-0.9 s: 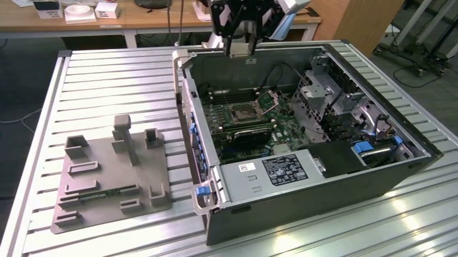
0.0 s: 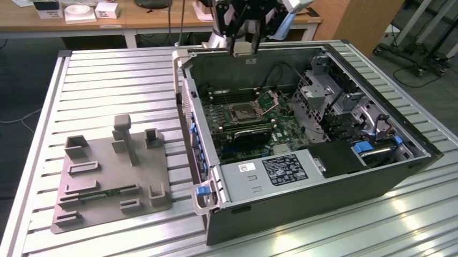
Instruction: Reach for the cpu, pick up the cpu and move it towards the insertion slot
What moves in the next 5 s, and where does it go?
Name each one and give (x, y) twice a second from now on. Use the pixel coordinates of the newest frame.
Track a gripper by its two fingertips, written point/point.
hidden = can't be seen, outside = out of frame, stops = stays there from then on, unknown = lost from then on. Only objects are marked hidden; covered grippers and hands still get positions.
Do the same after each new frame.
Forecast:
silver square CPU: (243, 48) (244, 47) (245, 47) (246, 46) (247, 46) (248, 45) stops
gripper: (254, 52)/(234, 52) (256, 51)/(236, 51) (258, 50)/(238, 50) (259, 50)/(239, 50) (259, 50)/(239, 50) (259, 50)/(239, 50) (258, 50)/(239, 50) (257, 49)/(238, 49) (260, 48)/(242, 48) stops

